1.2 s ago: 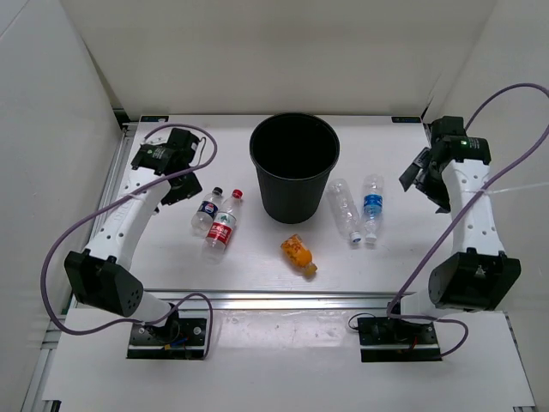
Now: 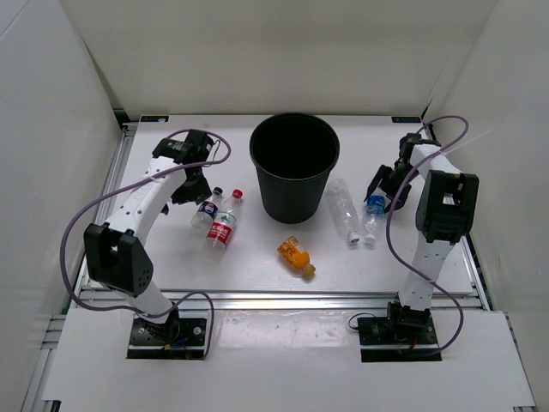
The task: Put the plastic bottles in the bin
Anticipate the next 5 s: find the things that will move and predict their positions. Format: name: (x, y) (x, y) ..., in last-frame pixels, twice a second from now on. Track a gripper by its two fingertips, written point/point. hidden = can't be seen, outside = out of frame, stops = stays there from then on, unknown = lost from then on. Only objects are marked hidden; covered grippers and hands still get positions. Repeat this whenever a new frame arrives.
blue-label water bottle: (374, 210) (371, 153) (334, 115) (293, 163) (295, 163) (293, 163) (293, 163) (291, 163) stops
small black-capped bottle: (207, 210) (207, 210) (207, 210) (207, 210) (207, 208) (208, 173) (243, 146) (276, 147) hidden hidden hidden
clear unlabeled bottle: (344, 210) (336, 211) (333, 211) (332, 211) (332, 211) (332, 211) (332, 211) (332, 212) (332, 213) (319, 200) (299, 181)
red-label bottle: (222, 227) (222, 227) (222, 227) (222, 227) (229, 228) (247, 230) (257, 231) stops
robot's left gripper: (166, 212)/(196, 203) (174, 203)/(202, 191) (180, 199)/(208, 188) (184, 213)/(211, 205) (195, 211)/(220, 206) (200, 193)/(216, 188) (239, 115)/(256, 108) (264, 143)/(291, 138) (195, 185)/(220, 169) (199, 214)/(221, 196) (214, 208)/(216, 205)
robot's right gripper: (366, 201)/(383, 212) (379, 132)/(392, 144) (298, 86)/(319, 95) (368, 86)/(391, 101) (361, 97)/(383, 113) (362, 100)/(383, 116) (356, 122)/(377, 138) (356, 150)/(377, 168) (332, 192)/(352, 209) (323, 203)/(337, 216) (369, 153)/(378, 166)

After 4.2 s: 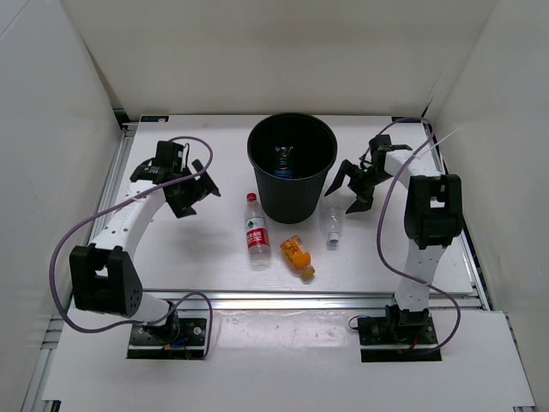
blue-label water bottle: (284, 162) (286, 162) (288, 163) (290, 163) (296, 161) (300, 160) (300, 160) hidden (297, 160) stops
clear unlabeled bottle: (332, 213) (313, 194) (293, 175) (274, 155) (277, 152) (280, 150) stops
red-label bottle: (256, 231) (256, 231) (256, 231) (256, 231) (253, 233) (250, 209) (248, 130) (292, 137) (311, 154) stops
robot's left gripper: (195, 211)/(219, 194) (203, 216)/(222, 200) (216, 208)/(220, 205) (227, 216)/(247, 200) (238, 227)/(260, 215) (238, 230)/(251, 224) (220, 104)/(235, 96) (277, 122)/(303, 113) (183, 156)/(208, 137) (182, 209)/(206, 191) (189, 228)/(212, 210)
robot's right gripper: (326, 196)/(345, 212) (329, 204)/(341, 215) (365, 108)/(375, 121) (295, 109)/(313, 122) (340, 97)/(356, 113) (343, 104)/(359, 121) (344, 120)/(359, 139) (348, 123)/(363, 143) (335, 155)/(358, 163) (300, 264)/(322, 249) (281, 269)/(300, 249)

